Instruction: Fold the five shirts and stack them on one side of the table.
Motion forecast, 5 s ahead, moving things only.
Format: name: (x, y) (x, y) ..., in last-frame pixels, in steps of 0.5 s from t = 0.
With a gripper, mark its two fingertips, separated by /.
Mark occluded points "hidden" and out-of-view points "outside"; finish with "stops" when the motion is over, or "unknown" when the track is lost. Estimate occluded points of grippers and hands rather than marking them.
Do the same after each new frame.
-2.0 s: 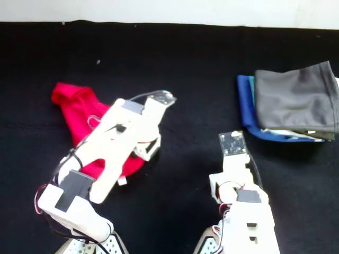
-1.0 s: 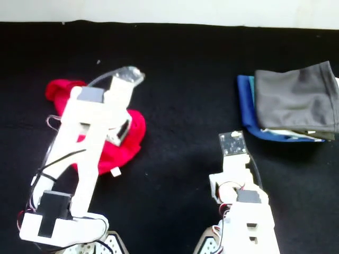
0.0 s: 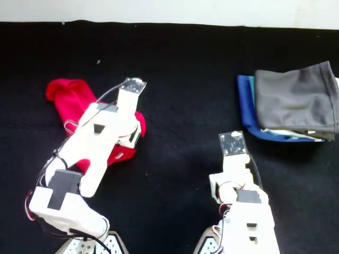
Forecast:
red shirt: (97, 128) (93, 126) (90, 124) (72, 127) (61, 129) (62, 130) (80, 128) (109, 125) (138, 122) (149, 117) (148, 112)
left gripper: (118, 148)/(127, 150) (80, 134)/(87, 135) (43, 120)/(48, 119) outside outside outside outside outside (61, 129)/(66, 129) (61, 131)/(65, 131) (60, 135)/(64, 135)
right gripper: (225, 193)/(230, 193) (224, 188)/(229, 187) (222, 183)/(228, 182) (189, 160)/(194, 157) (131, 154)/(139, 143) (112, 151)/(119, 142) (136, 134)/(141, 130) (170, 115)/(175, 112) (205, 96)/(210, 93) (213, 87)/(221, 85) (204, 87)/(215, 84)

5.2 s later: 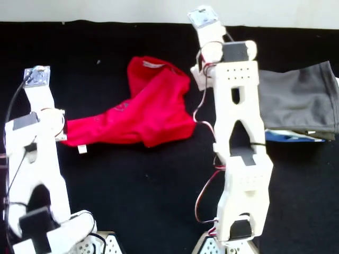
red shirt: (147, 110) (147, 110) (147, 110) (147, 110) (147, 108) (153, 117) (154, 128) (153, 132) (153, 129) (157, 122) (157, 123)
left gripper: (59, 137)/(64, 137) (59, 138)/(64, 138) (59, 140)/(64, 140) (61, 143)/(65, 143) (65, 150)/(69, 151) (70, 155)/(75, 157) (77, 169)/(90, 178) (83, 160)/(103, 170) (80, 165)/(98, 179) (90, 147)/(108, 153) (90, 154)/(107, 161)
right gripper: (200, 86)/(212, 83) (192, 104)/(204, 100) (184, 122)/(195, 116) (184, 126)/(194, 121) (197, 110)/(202, 107) (218, 121)/(223, 119) (223, 143)/(228, 141) (226, 142)/(231, 141) (237, 133)/(243, 133) (240, 126)/(246, 126) (240, 127)/(245, 127)

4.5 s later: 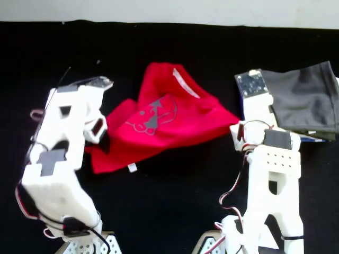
red shirt: (157, 122) (157, 123) (157, 124) (158, 125) (158, 116) (165, 99) (172, 92) (174, 103) (138, 132) (119, 150) (120, 154)
left gripper: (90, 147)/(108, 153) (90, 154)/(107, 161) (90, 161)/(107, 169) (96, 167)/(105, 171) (92, 144)/(97, 146) (79, 97)/(84, 98) (63, 82)/(68, 83) (47, 85)/(53, 86) (33, 101)/(39, 101) (38, 122)/(43, 122) (42, 132)/(46, 132)
right gripper: (240, 126)/(246, 126) (240, 127)/(245, 127) (240, 128)/(245, 128) (236, 129)/(241, 128) (238, 117)/(244, 116) (260, 72)/(267, 70) (281, 50)/(292, 50) (293, 58)/(307, 56) (299, 63)/(308, 62) (229, 105)/(235, 103) (152, 153)/(163, 142)

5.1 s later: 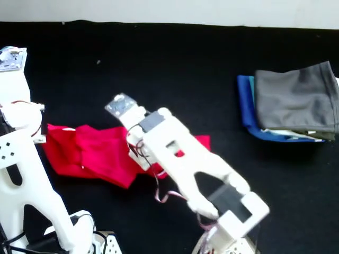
red shirt: (120, 155) (149, 127) (150, 130) (151, 132) (152, 132) (151, 133) (154, 129) (159, 124) (160, 123) (171, 124) (175, 138)
left gripper: (41, 133)/(46, 133) (53, 145)/(58, 144) (60, 143)/(65, 142) (60, 143)/(65, 142) (60, 143)/(65, 142) (60, 143)/(65, 142) (56, 142)/(61, 141) (46, 135)/(51, 135) (33, 121)/(39, 122) (28, 116)/(34, 117) (12, 112)/(17, 113)
right gripper: (142, 159)/(155, 147) (195, 115)/(201, 113) (173, 110)/(185, 105) (159, 131)/(171, 125) (167, 139)/(174, 135) (171, 128)/(176, 125) (191, 106)/(197, 103) (227, 92)/(236, 87) (252, 97)/(265, 88) (273, 81)/(290, 69) (300, 107)/(325, 93)

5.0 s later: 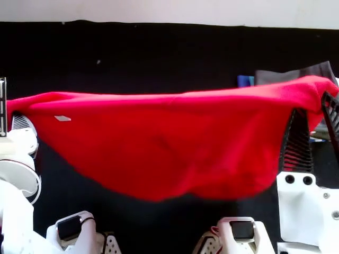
red shirt: (175, 138) (181, 138) (183, 152) (157, 134) (147, 115) (147, 116) (147, 122) (148, 128) (149, 130) (150, 133) (150, 138)
left gripper: (12, 112)/(17, 113) (17, 134)/(23, 136) (14, 143)/(21, 144) (37, 111)/(43, 111) (45, 75)/(50, 75) (51, 76)/(55, 77) (57, 86)/(62, 87) (64, 97)/(68, 98) (64, 112)/(68, 114) (63, 131)/(68, 133) (61, 158)/(66, 161)
right gripper: (300, 107)/(325, 93) (302, 107)/(324, 92) (305, 111)/(328, 97) (236, 51)/(249, 47) (210, 24)/(219, 22) (204, 43)/(212, 41) (200, 70)/(207, 68) (196, 97)/(201, 96) (206, 92)/(211, 91) (215, 98)/(220, 97) (218, 144)/(223, 142)

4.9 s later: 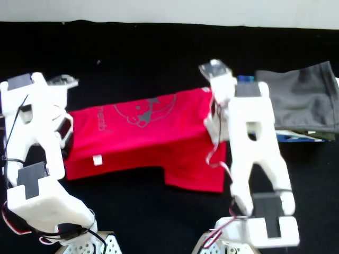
red shirt: (150, 138) (151, 141) (151, 142) (150, 141) (150, 141) (149, 140) (147, 140) (147, 139) (147, 134) (146, 131) (145, 130)
left gripper: (60, 156)/(65, 159) (65, 166)/(70, 170) (65, 169)/(73, 175) (57, 150)/(74, 157) (71, 133)/(89, 142) (71, 129)/(87, 138) (70, 125)/(85, 133) (70, 121)/(83, 128) (71, 115)/(84, 119) (65, 110)/(79, 115) (62, 115)/(77, 120)
right gripper: (218, 139)/(223, 138) (219, 163)/(225, 162) (219, 173)/(227, 170) (221, 158)/(236, 155) (217, 162)/(233, 158) (206, 145)/(221, 140) (194, 129)/(209, 123) (187, 119)/(201, 114) (191, 113)/(204, 110) (198, 100)/(211, 98) (193, 108)/(206, 105)

